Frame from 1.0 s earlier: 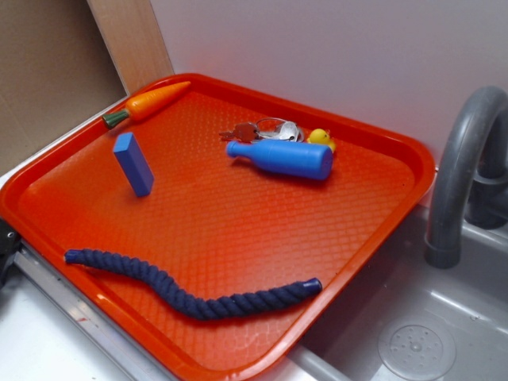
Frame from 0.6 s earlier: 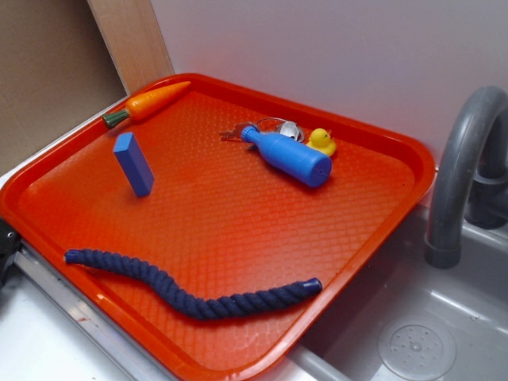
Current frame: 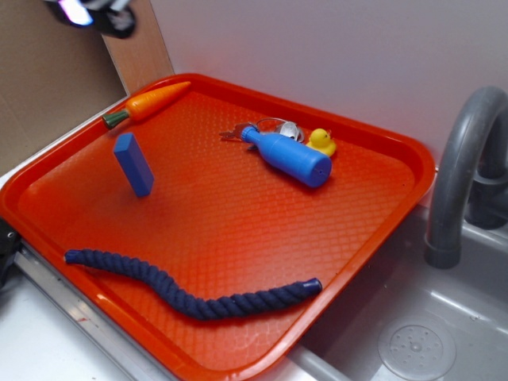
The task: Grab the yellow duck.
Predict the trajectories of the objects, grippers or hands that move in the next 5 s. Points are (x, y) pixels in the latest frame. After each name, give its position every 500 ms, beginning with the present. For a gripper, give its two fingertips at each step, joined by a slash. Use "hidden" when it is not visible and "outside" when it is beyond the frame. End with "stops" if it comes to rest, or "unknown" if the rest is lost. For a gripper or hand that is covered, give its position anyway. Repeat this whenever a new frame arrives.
yellow rubber duck: (321, 143) (321, 143) (321, 143) hidden (344, 149) (344, 149) (344, 149) (344, 149) (344, 149) hidden hidden
blue plastic bottle: (291, 157) (291, 157) (291, 157) (278, 167) (251, 186) (194, 241) (177, 257) stops
robot's right gripper: (78, 20)/(110, 28) (206, 82)/(247, 87) (281, 122)/(324, 136) (295, 155)/(316, 166) (252, 107)/(262, 112) (202, 4)/(217, 7) (268, 74)/(302, 92) (274, 109)/(312, 131) (282, 128)/(323, 147) (292, 145)/(330, 165) (307, 144)/(323, 153)

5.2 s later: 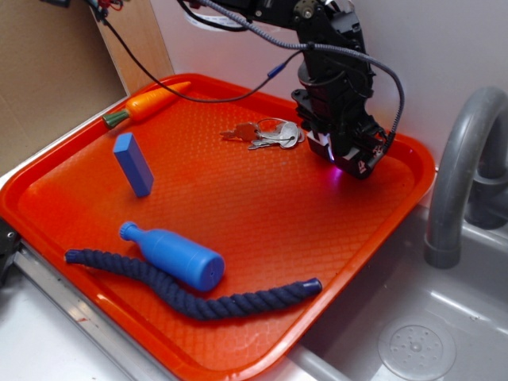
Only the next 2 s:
robot's right gripper: (313, 144)/(326, 150) (301, 123)/(328, 135) (300, 106)/(343, 124) (319, 134)/(360, 150) (323, 136)/(349, 146)

